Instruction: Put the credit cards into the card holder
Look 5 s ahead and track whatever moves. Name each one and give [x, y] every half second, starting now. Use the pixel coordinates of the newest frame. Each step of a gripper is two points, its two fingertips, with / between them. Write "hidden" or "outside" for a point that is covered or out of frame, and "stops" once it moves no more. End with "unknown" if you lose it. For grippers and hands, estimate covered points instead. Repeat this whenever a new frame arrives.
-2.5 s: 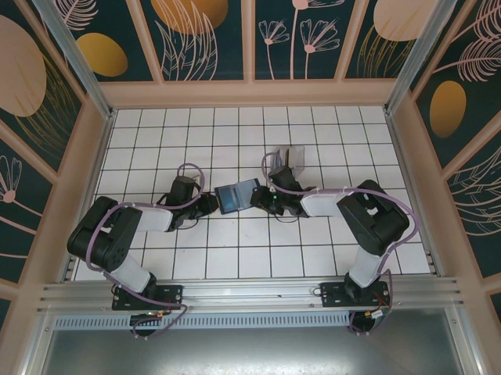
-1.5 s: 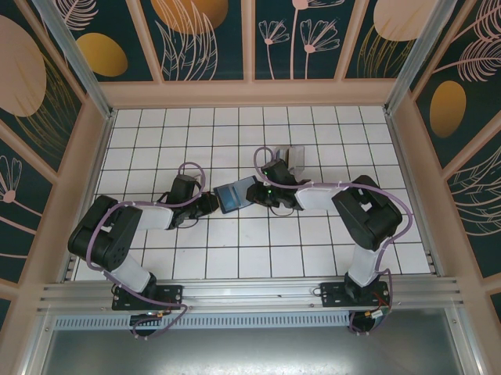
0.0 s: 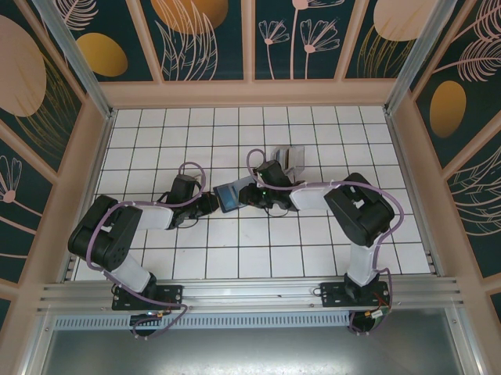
dark blue card holder: [236, 195] [236, 195] [236, 195] [236, 195] [236, 195] [233, 198] [230, 203] stops
robot's left gripper: [216, 204]/[218, 203] [216, 203]/[218, 203] [215, 204]/[217, 203] [214, 204]/[216, 203] [210, 204]/[213, 202] [204, 203]/[208, 200] [199, 201]/[204, 197] [197, 200]/[203, 196] [172, 180]/[195, 172] [149, 175]/[176, 167] [149, 177]/[175, 169]
robot's right gripper: [240, 198]/[245, 200] [239, 198]/[244, 199] [239, 199]/[244, 199] [241, 198]/[243, 198] [238, 202]/[241, 200] [231, 208]/[239, 203] [221, 218]/[229, 210] [251, 177]/[260, 174] [278, 146]/[297, 148] [277, 152]/[297, 156] [277, 152]/[295, 157]

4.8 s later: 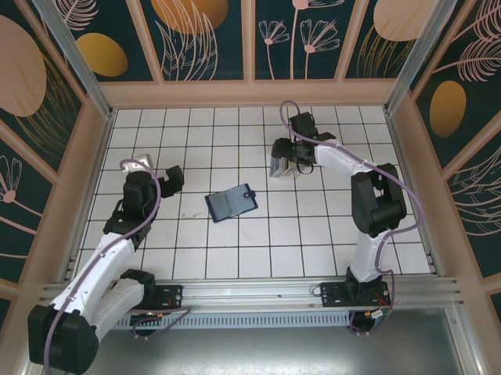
clear plastic card box: [287, 161] [287, 161] [287, 161] [286, 161] [281, 162] [279, 162] stops
blue credit card: [283, 159] [283, 159] [283, 159] [282, 160] [279, 160] [279, 159] [285, 154] [267, 172] [241, 198] [237, 201] [233, 203]
gold credit card with black stripe: [287, 159] [287, 159] [287, 159] hidden hidden hidden [276, 160] hidden hidden hidden hidden
robot's left gripper: [147, 177]/[174, 168] [149, 177]/[175, 169] [148, 178]/[174, 169] [148, 180]/[174, 171] [147, 180]/[173, 171] [149, 181]/[175, 171] [153, 182]/[178, 174] [185, 204]/[205, 196] [199, 214]/[210, 209] [202, 214]/[208, 211] [204, 215]/[206, 213]
robot's right gripper: [277, 152]/[296, 156] [277, 152]/[295, 156] [280, 153]/[300, 157] [278, 156]/[294, 160] [275, 158]/[287, 161] [279, 155]/[286, 157] [289, 156]/[289, 156] [264, 180]/[264, 180] [246, 197]/[246, 197] [243, 201]/[243, 201] [239, 203]/[239, 203]

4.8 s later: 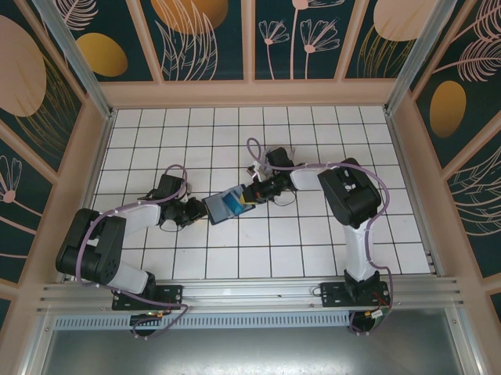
blue credit card: [235, 202] [231, 203] [226, 204] [223, 205] stops
robot's right gripper: [241, 202]/[241, 202] [237, 202]/[237, 202] [232, 200]/[232, 200] [226, 202]/[231, 203] [226, 204]/[230, 204] [223, 207]/[230, 206] [233, 193]/[242, 192] [246, 205]/[256, 203] [239, 205]/[247, 204] [237, 207]/[237, 207] [229, 205]/[232, 205]

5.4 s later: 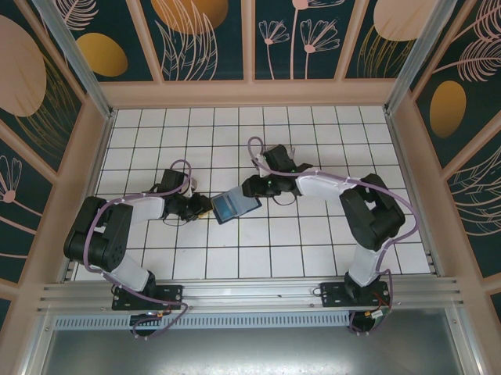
robot's right gripper: [243, 192]/[251, 192] [247, 199]/[257, 199] [244, 202]/[253, 202] [241, 204]/[250, 203] [244, 202]/[254, 200] [241, 201]/[251, 199] [238, 201]/[247, 199] [232, 201]/[242, 199] [239, 200]/[251, 197] stops

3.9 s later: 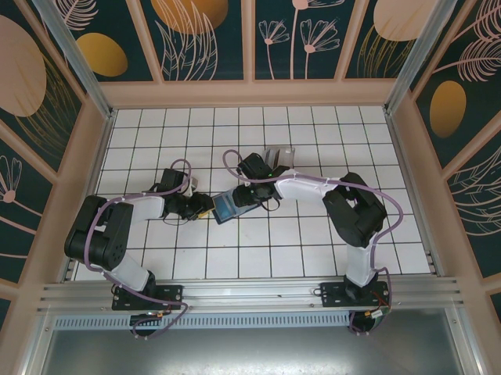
robot's left gripper: [209, 211]/[215, 207] [209, 211]/[215, 207] [209, 211]/[215, 207] [209, 211]/[215, 207] [209, 211]/[215, 207] [209, 211]/[215, 207] [209, 211]/[215, 207] [209, 211]/[215, 206] [204, 209]/[212, 203] [197, 206]/[206, 200] [193, 202]/[202, 196]
robot's right gripper: [238, 200]/[250, 197] [241, 200]/[253, 197] [238, 203]/[250, 200] [242, 204]/[254, 201] [241, 204]/[253, 201] [237, 207]/[249, 204] [232, 207]/[243, 203] [225, 208]/[234, 204] [218, 212]/[227, 209] [268, 160]/[280, 161] [274, 156]/[287, 158]

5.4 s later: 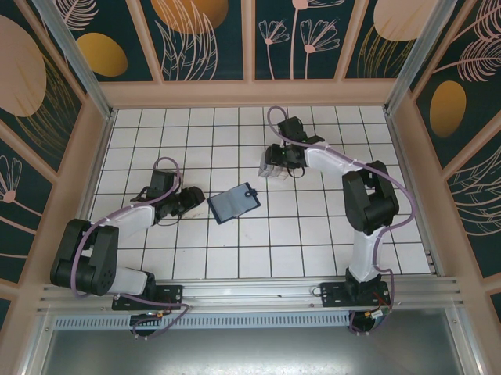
clear plastic card box: [276, 162] [270, 163] [262, 163] stops
gold credit card with black stripe: [276, 160] [270, 160] [269, 158] [277, 155] [254, 175] [241, 196] [238, 201] stops
robot's left gripper: [193, 203]/[202, 197] [194, 204]/[203, 197] [194, 204]/[203, 198] [194, 204]/[203, 198] [196, 207]/[205, 201] [198, 211]/[204, 207] [203, 212]/[207, 209] [207, 209]/[209, 207] [207, 204]/[208, 203] stops
robot's right gripper: [269, 159]/[281, 161] [265, 160]/[275, 161] [269, 162]/[270, 162] [278, 158]/[278, 158] [260, 179]/[260, 179] [246, 197]/[246, 197] [244, 202]/[244, 202] stops

